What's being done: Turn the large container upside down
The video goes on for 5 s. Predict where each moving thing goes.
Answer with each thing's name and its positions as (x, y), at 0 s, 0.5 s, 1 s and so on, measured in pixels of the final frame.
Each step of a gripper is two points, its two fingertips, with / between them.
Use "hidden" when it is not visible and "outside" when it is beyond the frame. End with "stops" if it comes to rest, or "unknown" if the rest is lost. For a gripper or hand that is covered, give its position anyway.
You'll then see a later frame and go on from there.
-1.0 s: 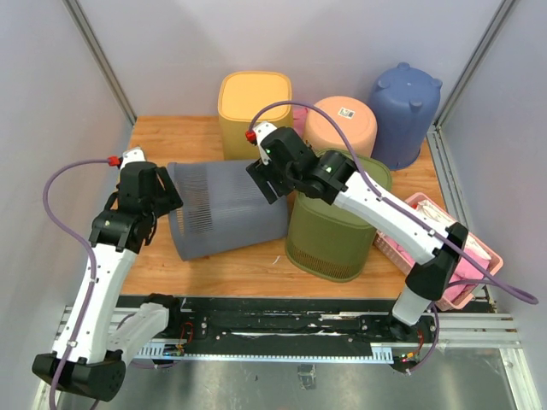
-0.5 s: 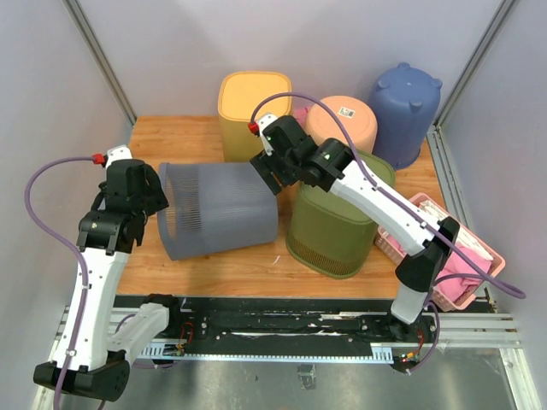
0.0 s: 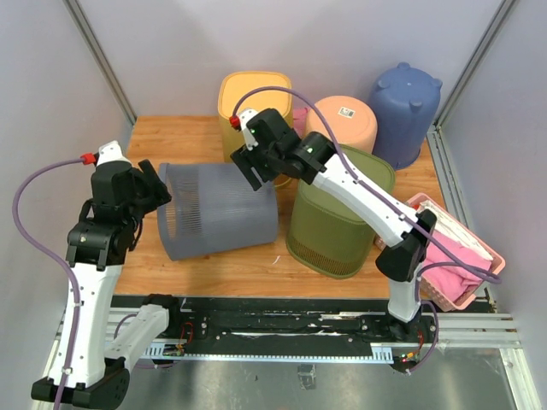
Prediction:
large grey bin: (217, 210) (217, 210) (202, 213) (197, 211) (193, 209) (188, 206) (186, 207) (186, 207) (186, 207) (186, 207) (198, 209)
robot's left gripper: (139, 196)/(164, 185) (143, 197)/(167, 186) (138, 199)/(163, 188) (140, 209)/(160, 200) (152, 204)/(170, 196) (153, 198)/(175, 189) (139, 173)/(167, 162) (125, 179)/(151, 165) (134, 185)/(158, 172) (126, 187)/(150, 172) (125, 194)/(149, 179)
robot's right gripper: (250, 178)/(271, 162) (256, 191)/(277, 177) (239, 196)/(258, 185) (233, 191)/(252, 183) (235, 191)/(255, 186) (228, 191)/(246, 188) (235, 179)/(258, 173) (264, 209)/(287, 196) (244, 186)/(269, 177) (225, 193)/(247, 190) (220, 196)/(239, 196)

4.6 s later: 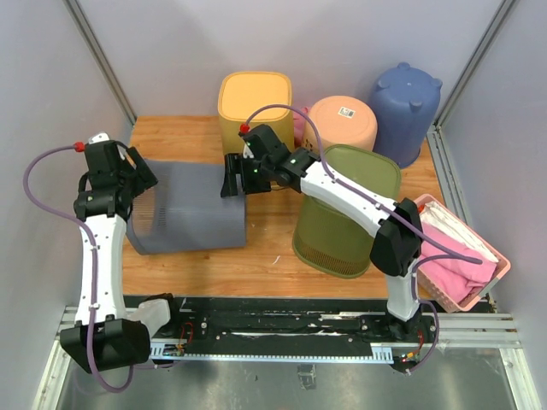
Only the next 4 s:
large grey bin: (186, 207) (202, 210) (218, 213) (232, 215) (232, 215) (205, 201) (182, 188) (177, 184) (177, 184)
robot's left gripper: (126, 191)/(150, 176) (125, 194)/(149, 179) (149, 194)/(169, 180) (154, 189)/(175, 175) (127, 141)/(157, 132) (132, 137)/(162, 131) (125, 139)/(158, 132) (160, 143)/(188, 136) (193, 142)/(221, 141)
robot's right gripper: (222, 195)/(243, 193) (220, 195)/(238, 196) (207, 164)/(223, 162) (187, 189)/(202, 183) (281, 216)/(298, 196) (233, 227)/(246, 204) (199, 191)/(218, 169) (330, 117)/(369, 110) (389, 128)/(432, 135)

